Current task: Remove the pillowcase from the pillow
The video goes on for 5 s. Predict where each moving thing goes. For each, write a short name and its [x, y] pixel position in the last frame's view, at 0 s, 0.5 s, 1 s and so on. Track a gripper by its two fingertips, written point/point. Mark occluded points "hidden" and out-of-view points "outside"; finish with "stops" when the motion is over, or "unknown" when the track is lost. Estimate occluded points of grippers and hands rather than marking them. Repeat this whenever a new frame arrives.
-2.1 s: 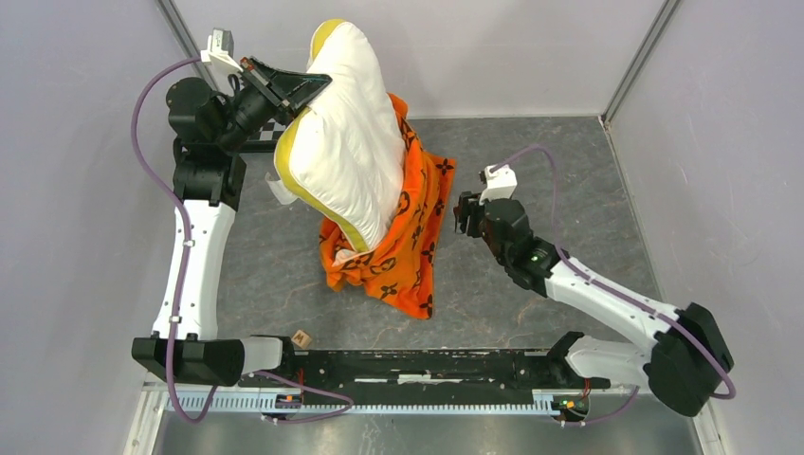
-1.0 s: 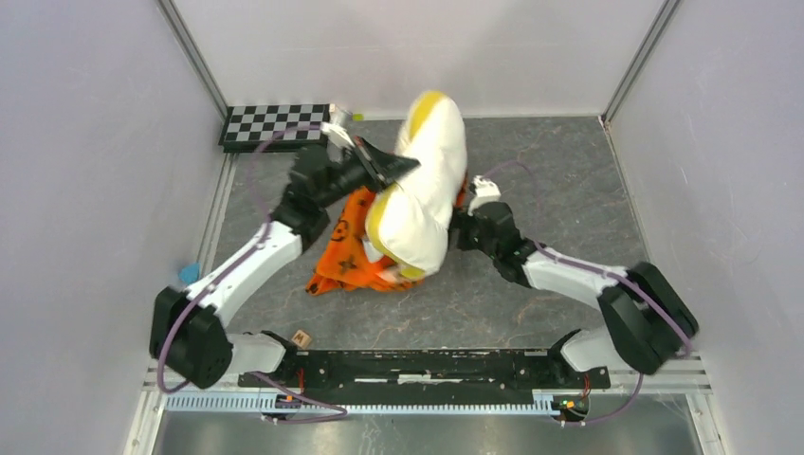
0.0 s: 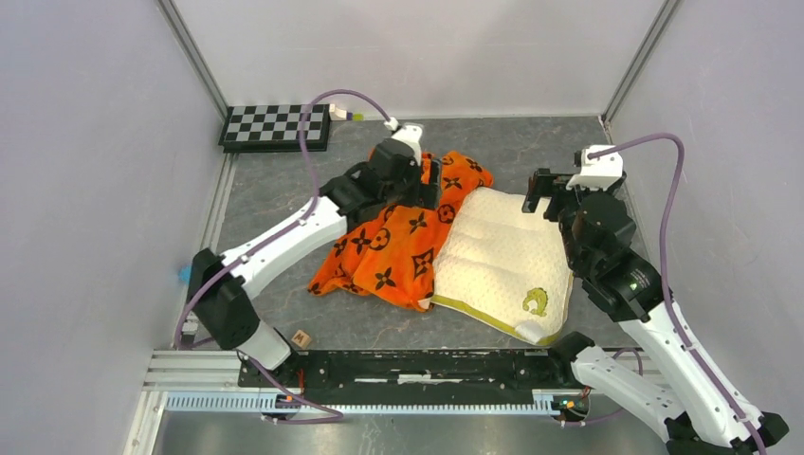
cream pillow with yellow edge: [487, 260] [492, 259] [471, 254] [449, 249] [443, 248] [443, 248] [442, 246] [444, 235] [456, 228] [464, 225] [458, 226]
orange patterned pillowcase: [398, 236] [394, 235] [375, 239] [355, 243] [349, 244] [349, 244] [348, 244] [348, 242] [354, 242] stops
robot's left gripper: [407, 186]/[441, 193] [424, 190]/[457, 205] [414, 200]/[441, 211] [334, 201]/[338, 199] [342, 202]/[346, 200] [343, 204]/[347, 202] [342, 203]/[346, 201] [315, 203]/[319, 201] [296, 204]/[299, 201] [294, 212]/[296, 208] [303, 204]/[316, 191]
robot's right gripper: [531, 176]/[578, 177] [485, 244]/[521, 239] [480, 252]/[515, 251] [480, 246]/[514, 245] [490, 233]/[527, 230] [513, 228]/[548, 232] [508, 244]/[512, 245] [528, 221]/[528, 221] [561, 213]/[561, 213] [571, 219]/[571, 219] [561, 204]/[581, 218]

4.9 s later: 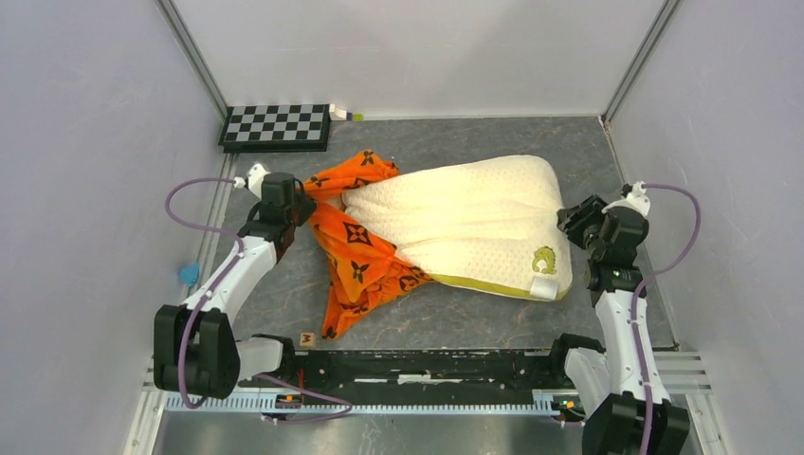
cream pillow with yellow edge: [460, 226] [440, 226] [440, 226] [437, 227] [432, 230] [425, 236] [425, 236] [427, 236] [441, 227] [483, 224] [477, 227]
orange patterned pillowcase: [358, 245] [348, 246] [348, 246] [345, 247] [340, 243] [330, 229] [330, 227] [333, 226] [343, 220] [355, 224] [351, 223]
robot's left gripper: [304, 204]/[310, 198] [331, 181]/[361, 166] [358, 238]/[391, 231] [371, 256]/[402, 244] [339, 258]/[363, 236] [326, 233]/[352, 212] [329, 257]/[355, 234] [337, 271]/[349, 260] [321, 260]/[321, 260] [297, 264]/[297, 264] [286, 257]/[303, 239]
robot's right gripper: [562, 211]/[576, 221] [502, 193]/[534, 192] [458, 254]/[487, 236] [452, 274]/[476, 252] [438, 286]/[457, 262] [416, 292]/[431, 259] [407, 291]/[419, 257] [414, 274]/[415, 271] [451, 245]/[451, 245] [525, 226]/[525, 226] [458, 230]/[488, 208]

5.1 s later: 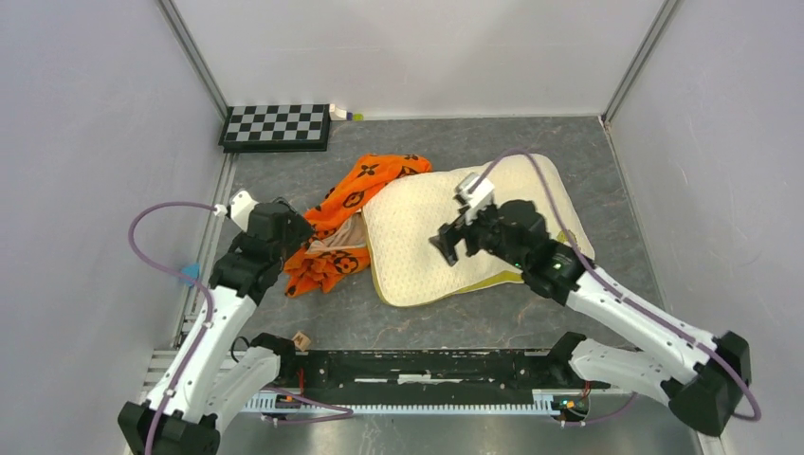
cream pillow with yellow edge: [475, 227] [475, 227] [480, 223] [523, 196] [533, 186] [470, 174] [462, 173] stops
orange patterned pillowcase: [349, 222] [349, 222] [350, 223] [357, 224] [337, 217] [323, 189] [320, 194] [324, 187] stops
robot's left gripper: [281, 246]/[305, 223] [312, 232]/[339, 213] [330, 244]/[338, 238] [320, 235]/[320, 235] [287, 189]/[287, 189] [299, 89]/[315, 67] [289, 153]/[315, 134] [284, 219]/[312, 205] [279, 231]/[309, 221] [282, 221]/[311, 214] [286, 219]/[317, 215]
robot's right gripper: [430, 238]/[458, 212] [382, 262]/[411, 240] [410, 254]/[410, 254] [497, 213]/[497, 213] [499, 177]/[499, 177] [431, 106]/[471, 95] [475, 171]/[515, 160] [534, 208]/[574, 211] [554, 225]/[593, 232] [546, 220]/[584, 224] [543, 218]/[581, 221]

